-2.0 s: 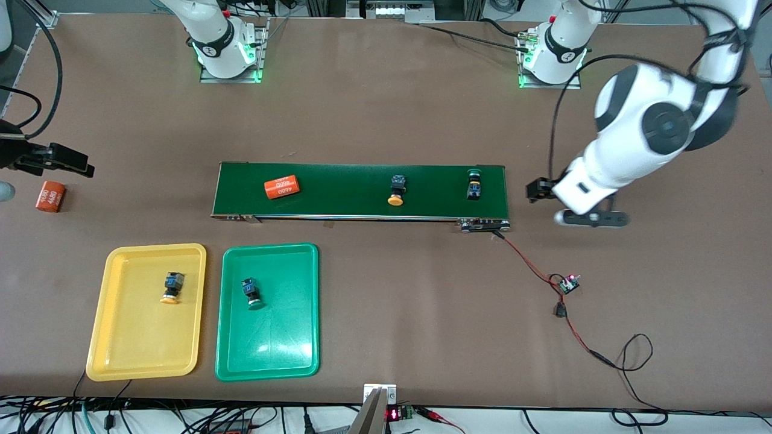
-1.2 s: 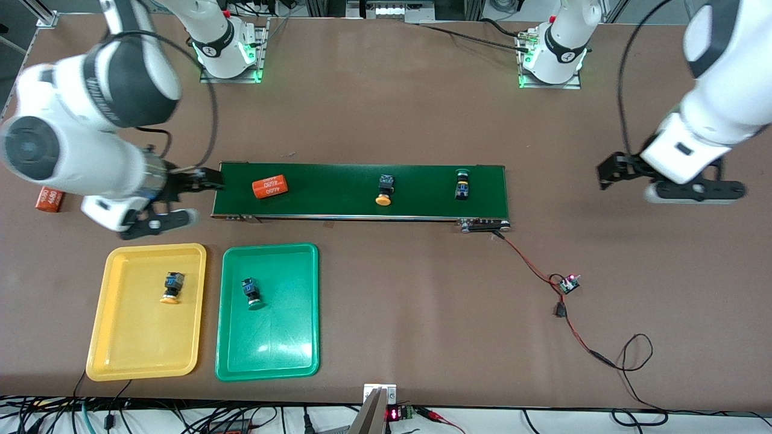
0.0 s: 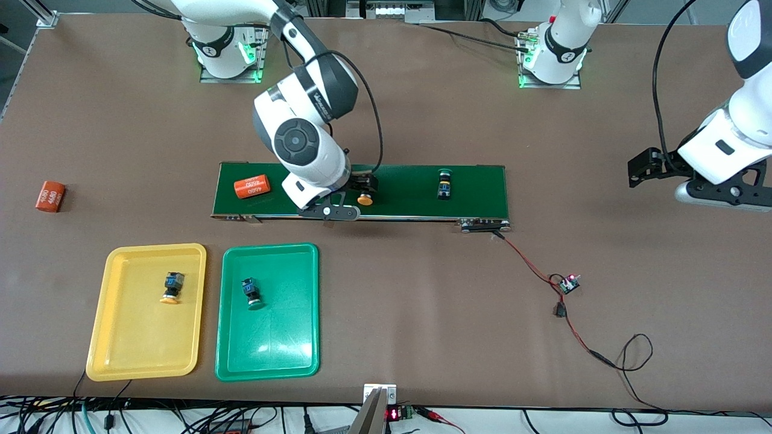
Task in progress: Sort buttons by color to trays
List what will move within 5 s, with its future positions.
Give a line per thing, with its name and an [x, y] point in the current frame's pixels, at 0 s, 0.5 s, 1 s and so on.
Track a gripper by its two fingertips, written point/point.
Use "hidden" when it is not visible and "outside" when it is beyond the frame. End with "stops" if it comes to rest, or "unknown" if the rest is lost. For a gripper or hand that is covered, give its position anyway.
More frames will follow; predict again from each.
yellow-capped push button: [365, 190] [358, 190] [351, 190] [347, 190] [320, 208] [283, 228] [186, 255] [140, 272] [139, 281] stops
green-capped push button: [444, 184] [437, 184] [430, 184] [422, 184] [415, 184] [408, 183] [401, 183] [394, 183] [387, 183] [380, 183] [372, 183]
orange cylinder with white lettering: [252, 187] [245, 186] [238, 186] [230, 187] [222, 189] [213, 191] [197, 195] [182, 213] stops
robot's left gripper: [631, 183]/[681, 189] [640, 181]/[691, 187] [634, 164]/[684, 171] [629, 160]/[679, 168] stops
robot's right gripper: [330, 187]/[365, 190] [335, 186]/[368, 191] [340, 187]/[370, 192] [345, 191]/[359, 193] [345, 199]/[360, 202] [283, 226]/[298, 230] [181, 256]/[197, 257] [133, 274]/[149, 270] [120, 287]/[136, 281] [128, 289]/[146, 282] [109, 271]/[144, 256]

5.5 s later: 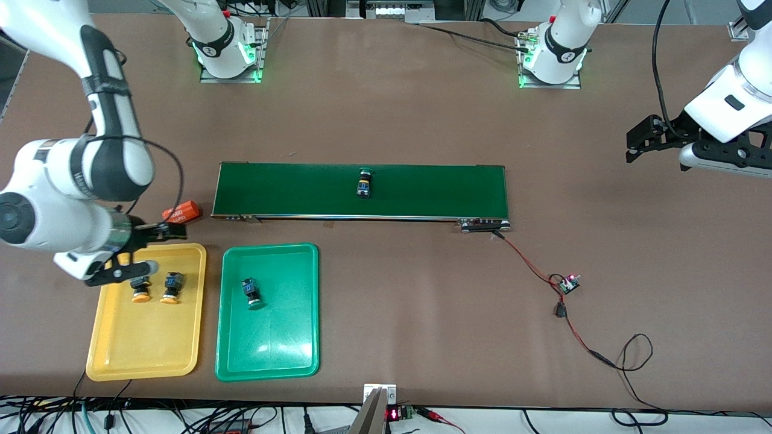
green-capped push button: [364, 183] [357, 183] [349, 183] [342, 183] [339, 183] hidden hidden [298, 212] [283, 244] [276, 272] [278, 283]
robot's right gripper: [145, 243]/[181, 236] [207, 213]/[245, 211] [275, 190]/[312, 192] [307, 186]/[341, 191] [315, 192]/[347, 198] [321, 195]/[334, 198] [325, 202]/[337, 204] [286, 227]/[299, 230] [273, 260]/[285, 262] [267, 287]/[279, 287] [272, 296]/[284, 295]

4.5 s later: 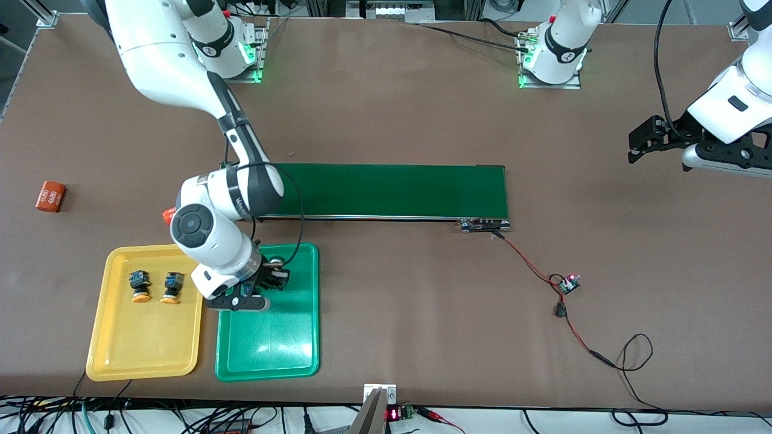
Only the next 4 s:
robot's right gripper: [266, 287]/[279, 288] [273, 297]/[285, 295] [269, 302]/[291, 299] [223, 288]/[262, 284] [166, 256]/[210, 255] [60, 230]/[105, 234] [33, 172]/[82, 173] [37, 156]/[84, 157] [37, 146]/[85, 147]

